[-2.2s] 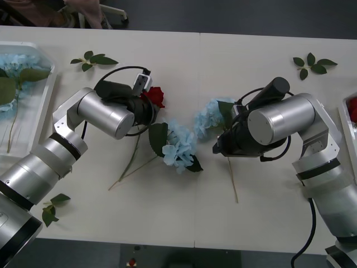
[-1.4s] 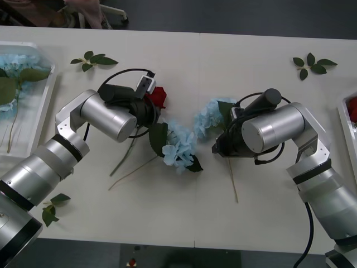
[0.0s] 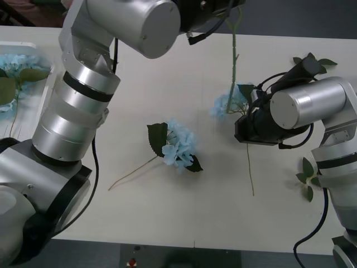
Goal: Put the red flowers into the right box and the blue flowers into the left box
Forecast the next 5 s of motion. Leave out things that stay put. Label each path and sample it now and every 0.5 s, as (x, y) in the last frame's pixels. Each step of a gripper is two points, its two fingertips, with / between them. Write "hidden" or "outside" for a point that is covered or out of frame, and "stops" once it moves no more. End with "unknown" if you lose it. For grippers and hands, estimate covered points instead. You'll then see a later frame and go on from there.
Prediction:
red rose with green stem: (235, 32) (267, 32) (269, 32) (264, 32) (262, 32) (262, 32) (262, 32) (266, 32) (290, 31) (349, 38) hidden
blue hydrangea with stem: (240, 117) (246, 126) stops
robot's left gripper: outside outside outside outside outside outside outside outside outside/(234, 5) (201, 117)/(169, 110) (154, 150)/(132, 126)
robot's right gripper: (245, 137)/(246, 137) (252, 126)/(277, 124) (283, 123)/(300, 112) (276, 110)/(278, 98) (249, 80)/(251, 81) (243, 67)/(245, 69) (244, 66)/(244, 67) (244, 66)/(244, 66) (273, 63)/(273, 63) (350, 90)/(350, 90) outside

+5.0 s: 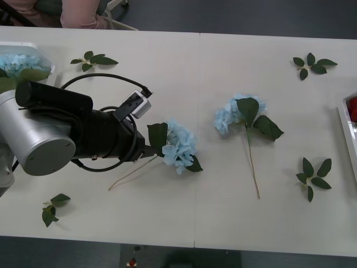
blue hydrangea with stem: (168, 150) (168, 150) (168, 150) (168, 150) (168, 150) (168, 150) (133, 125) (81, 89) (31, 55) hidden hidden
robot's left gripper: (153, 150)/(131, 126) (151, 163)/(136, 137) (166, 164)/(153, 139) (164, 172)/(153, 145) (161, 171)/(150, 147) (158, 166)/(152, 153) (156, 159)/(156, 159) (135, 127)/(135, 127) (11, 90)/(11, 90) outside outside
robot's right gripper: outside outside outside outside (315, 106)/(339, 109) (266, 124)/(294, 128) (246, 134)/(275, 134) (242, 148)/(270, 146) (235, 149)/(262, 148) (236, 149)/(263, 148) (240, 150)/(256, 149)

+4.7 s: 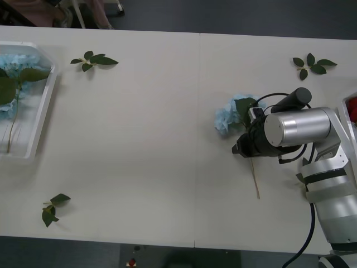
blue hydrangea with stem: (246, 126) (246, 126) (245, 127) (232, 91) (234, 45) (230, 12) (217, 7) (213, 4) (212, 4) (196, 4) (134, 6)
robot's left gripper: outside outside outside outside (81, 122)/(68, 117) (111, 103)/(105, 100) (179, 90)/(165, 91) (219, 95)/(199, 93) (214, 92)/(213, 92) (207, 93)/(207, 93) (130, 86)/(130, 86)
robot's right gripper: (234, 150)/(261, 148) (244, 150)/(252, 149) (251, 150)/(251, 150) (239, 123)/(239, 123) (227, 88)/(227, 88) (217, 49)/(217, 49) (200, 39)/(200, 39) (200, 39)/(200, 39) (200, 39)/(200, 39) (200, 36)/(199, 42) (201, 32)/(199, 45)

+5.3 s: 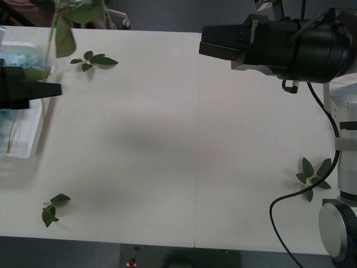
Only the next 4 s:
blue hydrangea with stem: (65, 8) hidden hidden hidden hidden (8, 82) stops
robot's left gripper: (51, 89)/(50, 89) outside outside outside outside (80, 94)/(54, 92) (140, 117)/(116, 103) (138, 138)/(118, 109) (139, 144)/(120, 113)
robot's right gripper: (201, 31)/(199, 45) (252, 35)/(239, 50) (312, 94)/(297, 76) (321, 115)/(313, 85) (319, 122)/(310, 92) stops

